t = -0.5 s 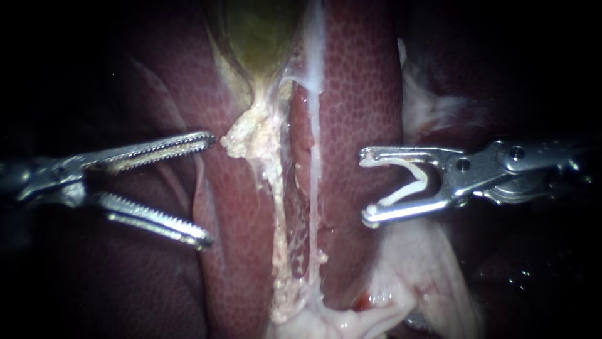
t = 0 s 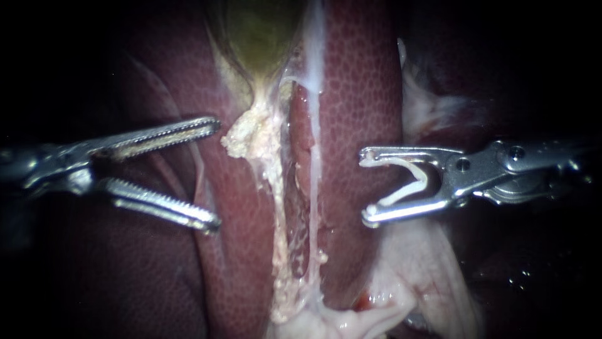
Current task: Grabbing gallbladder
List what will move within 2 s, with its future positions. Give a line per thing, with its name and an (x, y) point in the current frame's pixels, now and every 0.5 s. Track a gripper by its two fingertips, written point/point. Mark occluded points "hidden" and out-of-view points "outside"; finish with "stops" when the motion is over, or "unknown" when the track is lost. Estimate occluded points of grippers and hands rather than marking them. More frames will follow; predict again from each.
green gallbladder: (259, 58) (258, 57) (258, 56) (258, 55) (250, 48)
left gripper: (218, 124)/(218, 225) (229, 123)/(229, 192) (240, 122)/(240, 160) (250, 121)/(250, 127) (219, 103)/(219, 110)

